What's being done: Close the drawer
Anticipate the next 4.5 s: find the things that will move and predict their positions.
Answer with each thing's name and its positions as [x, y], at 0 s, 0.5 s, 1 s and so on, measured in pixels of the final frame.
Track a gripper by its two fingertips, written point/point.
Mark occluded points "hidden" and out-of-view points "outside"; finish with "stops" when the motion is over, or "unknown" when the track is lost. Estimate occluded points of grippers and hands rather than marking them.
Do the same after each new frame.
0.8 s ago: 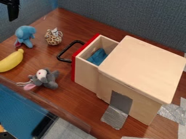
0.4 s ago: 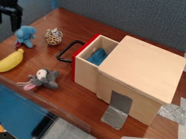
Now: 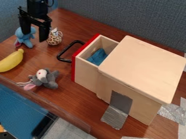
wooden drawer with red front: [99, 67] [100, 67] [100, 68] [103, 69] [103, 69] [103, 69] [103, 69] [103, 70] [114, 75] [126, 80]
black robot gripper: [26, 34]/[42, 41] [40, 41]/[56, 48] [49, 45]/[65, 53] [50, 45]/[67, 52] [52, 39]/[69, 46] [52, 47]/[69, 54] [59, 56]/[68, 60] [62, 61]/[66, 63] [74, 63]/[77, 65] [85, 64]/[89, 66]

